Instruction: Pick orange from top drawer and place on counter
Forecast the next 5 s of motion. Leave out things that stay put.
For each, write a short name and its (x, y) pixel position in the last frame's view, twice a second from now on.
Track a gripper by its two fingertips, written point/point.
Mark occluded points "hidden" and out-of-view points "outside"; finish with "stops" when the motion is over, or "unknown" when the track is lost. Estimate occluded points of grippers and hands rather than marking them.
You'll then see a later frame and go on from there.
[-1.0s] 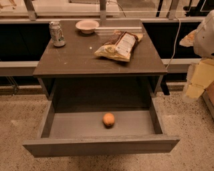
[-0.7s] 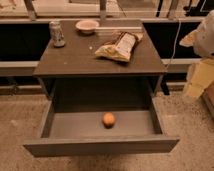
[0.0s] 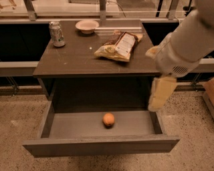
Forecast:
orange: (109, 119) (109, 119) (109, 119) (109, 119) (109, 119) (109, 119) (109, 119) (110, 117) (113, 113) (117, 97) (116, 74)
robot gripper: (152, 109)/(146, 54) (130, 117)/(123, 69) (121, 120)/(114, 78) (114, 120)/(110, 92) (108, 124)/(105, 101) (105, 129)/(103, 106) (105, 130)/(104, 110) (108, 124)/(107, 112) (111, 121)/(110, 108) (115, 105)/(112, 91) (114, 82)/(112, 68)

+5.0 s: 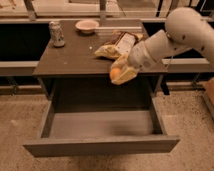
orange: (116, 74) (98, 40) (80, 33) (71, 36) (71, 41) (71, 47) (71, 51) (71, 53) (73, 58) stops
robot gripper: (114, 82)/(112, 68) (95, 48)/(94, 34) (75, 39)/(76, 27) (65, 41)/(67, 30) (65, 45)/(67, 35) (66, 51)/(68, 41) (66, 55)/(68, 46) (66, 58)/(68, 48) (67, 62)/(69, 53) (67, 64)/(72, 50) (65, 69)/(77, 44)

